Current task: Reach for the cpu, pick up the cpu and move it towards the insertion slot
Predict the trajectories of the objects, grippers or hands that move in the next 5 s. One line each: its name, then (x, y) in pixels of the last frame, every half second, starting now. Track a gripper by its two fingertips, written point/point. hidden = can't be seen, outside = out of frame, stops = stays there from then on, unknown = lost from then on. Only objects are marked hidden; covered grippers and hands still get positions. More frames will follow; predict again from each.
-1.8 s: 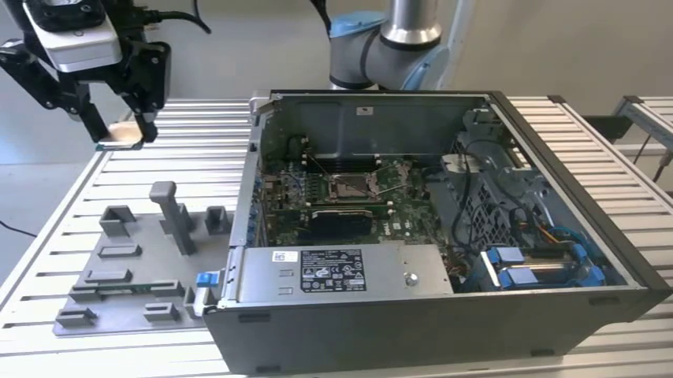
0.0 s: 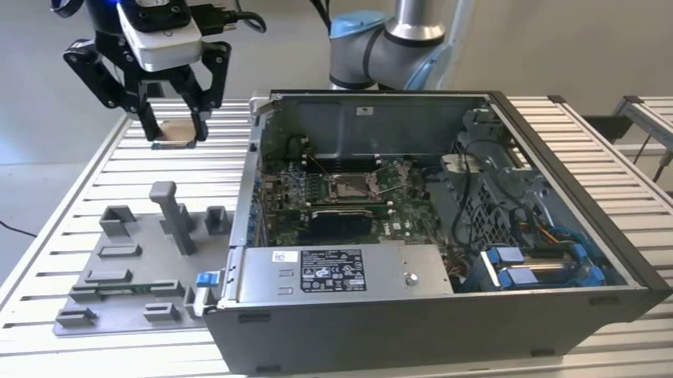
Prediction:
square CPU chip: (176, 133) (186, 133) (196, 133) (209, 132) (227, 132) (245, 132) (258, 132) (271, 132) (286, 131) (304, 131) (322, 131)
gripper: (185, 138)/(185, 138) (194, 138)/(194, 138) (204, 138)/(204, 138) (215, 138)/(215, 138) (235, 138)/(235, 138) (252, 138)/(252, 138) (264, 138)/(264, 138) (275, 139)/(275, 139) (289, 139)/(289, 139) (302, 139)/(302, 139) (321, 139)/(321, 139)

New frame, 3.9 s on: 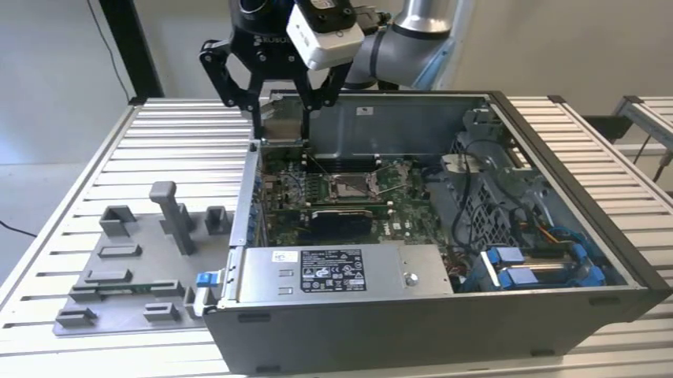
square CPU chip: (282, 131) (300, 131) (318, 131) (337, 131) (353, 131) (361, 131) (367, 129) (364, 121) (363, 113) (363, 105) (362, 100)
gripper: (286, 139)/(286, 139) (299, 139)/(299, 139) (317, 139)/(317, 139) (337, 139)/(337, 139) (355, 140)/(355, 140) (366, 142)/(366, 142) (366, 137)/(366, 137) (363, 129)/(363, 129) (362, 120)/(362, 120) (363, 112)/(363, 112) (362, 104)/(362, 104)

